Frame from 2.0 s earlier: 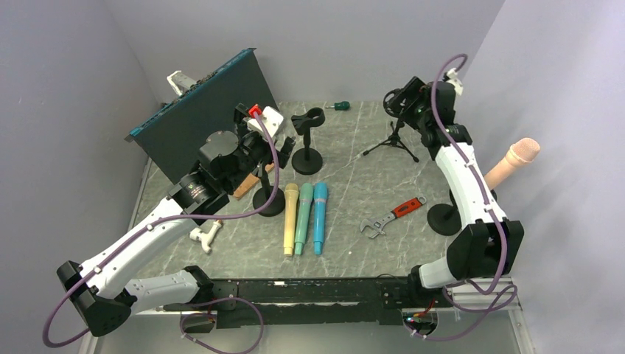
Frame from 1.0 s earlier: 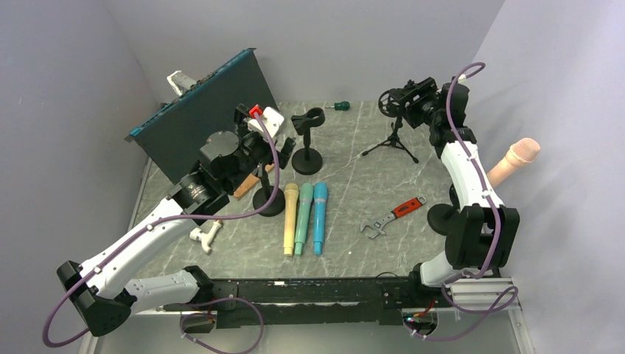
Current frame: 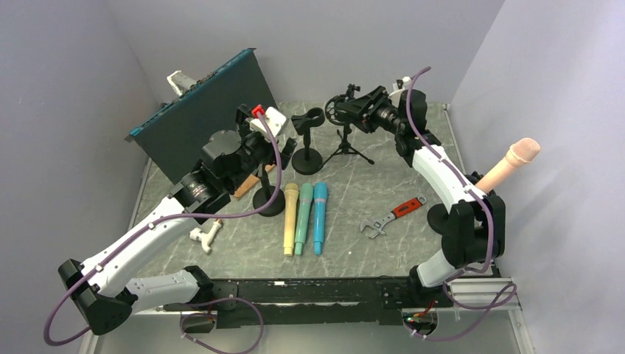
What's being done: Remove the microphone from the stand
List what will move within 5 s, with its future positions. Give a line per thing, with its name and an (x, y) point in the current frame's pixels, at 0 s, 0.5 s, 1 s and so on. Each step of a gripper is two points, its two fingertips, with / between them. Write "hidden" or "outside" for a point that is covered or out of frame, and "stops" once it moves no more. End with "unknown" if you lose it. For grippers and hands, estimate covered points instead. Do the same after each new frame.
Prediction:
robot's right gripper: (341, 105)/(345, 113) (336, 111)/(350, 125) (370, 123)/(395, 131) (378, 140)/(402, 147) (360, 142)/(369, 150) (357, 125)/(361, 132) (355, 127)/(358, 133) (351, 131)/(354, 134) (352, 131)/(354, 133) (348, 132)/(353, 132) (345, 134)/(352, 141)

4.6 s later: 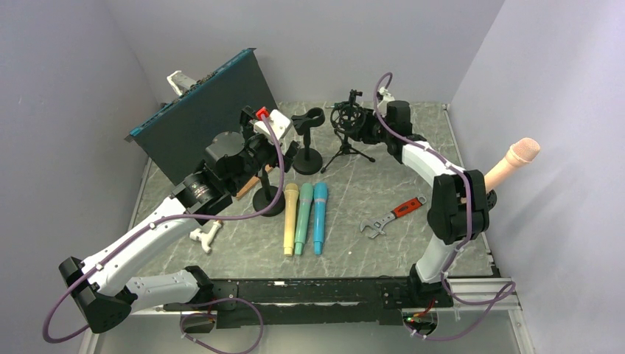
robot's right gripper: (347, 132)/(355, 134) (344, 132)/(350, 139) (344, 133)/(346, 136) (348, 136)/(352, 138) (355, 137)/(364, 143) (357, 132)/(359, 136) (357, 135)/(362, 141) (357, 137)/(360, 139) (359, 139)/(364, 140) (367, 133)/(376, 138) (359, 135)/(365, 140)

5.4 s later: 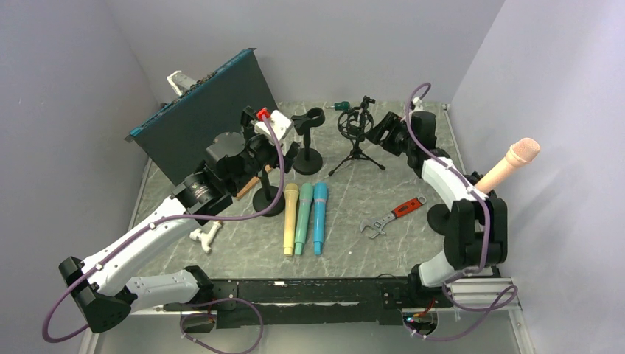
black tripod microphone stand: (356, 133) (356, 133) (355, 139) (354, 146) (353, 149) (353, 149) (353, 149) (353, 143) (353, 137) stops
robot's left gripper: (271, 120)/(299, 142) (272, 121)/(300, 143) (273, 121)/(301, 143) (273, 121)/(301, 144) (273, 121)/(301, 144) (274, 123)/(302, 145) (276, 124)/(303, 147) (276, 124)/(304, 147) (277, 125)/(304, 147) (280, 126)/(307, 150) (286, 130)/(313, 155)
robot's right gripper: (366, 134)/(379, 142) (381, 101)/(404, 109) (362, 103)/(373, 107) (358, 124)/(370, 129) (363, 123)/(382, 128) (371, 143)/(393, 147) (357, 162)/(378, 167) (352, 158)/(371, 164) (357, 150)/(377, 157) (377, 143)/(402, 151) (390, 138)/(421, 142)

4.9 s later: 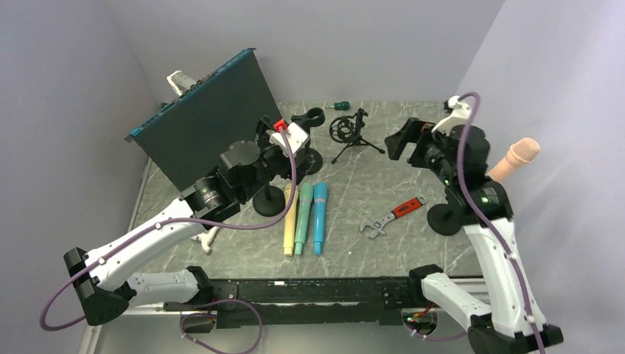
peach microphone: (504, 169) (504, 169) (504, 169) hidden hidden hidden (422, 121) (351, 181) (340, 209) (334, 213) (333, 213)
robot's right gripper: (387, 138)/(417, 143) (435, 150)/(472, 163) (472, 167)/(510, 188) (479, 170)/(506, 188) (488, 168)/(501, 176) (501, 145)/(514, 154) (394, 120)/(404, 121) (341, 183)/(350, 185) (333, 208)/(342, 209) (325, 212)/(337, 214) (325, 209)/(342, 212)

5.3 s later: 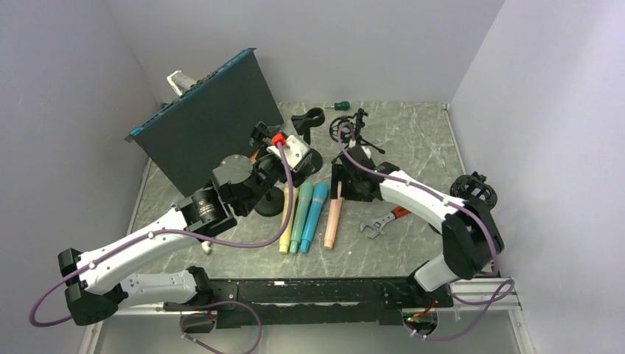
round-base stand with shock mount: (462, 203) (462, 203) (462, 203) (462, 203) (457, 203) (449, 192) (415, 158) (385, 162) stops
robot's left gripper: (281, 127)/(310, 152) (282, 128)/(311, 153) (285, 129)/(313, 155) (286, 131)/(314, 157) (287, 131)/(315, 158) (288, 132)/(315, 159) (288, 132)/(316, 159) (290, 133)/(317, 160) (294, 135)/(320, 163) stops
robot's right gripper: (333, 196)/(355, 198) (371, 153)/(401, 157) (430, 163)/(463, 175) (450, 177)/(481, 191) (455, 179)/(466, 184) (463, 156)/(472, 160) (409, 123)/(416, 124) (375, 132)/(382, 131) (372, 137)/(395, 136) (395, 113)/(413, 115) (400, 122)/(409, 124)

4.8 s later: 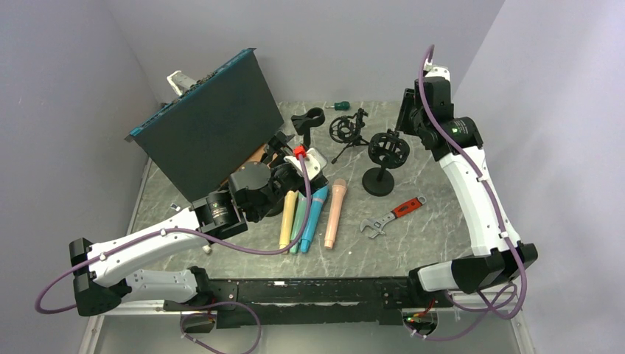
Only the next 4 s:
robot's left gripper: (296, 136)/(322, 164) (296, 136)/(322, 164) (297, 136)/(322, 165) (297, 137)/(322, 165) (297, 137)/(322, 165) (299, 138)/(323, 166) (261, 118)/(290, 132) (195, 174)/(224, 186) (213, 192)/(236, 202)
robot's right gripper: (401, 120)/(413, 122) (397, 130)/(405, 131) (396, 133)/(404, 134) (391, 135)/(397, 136) (386, 149)/(393, 150) (384, 150)/(405, 155) (385, 135)/(414, 138) (381, 183)/(405, 183) (391, 196)/(410, 198)

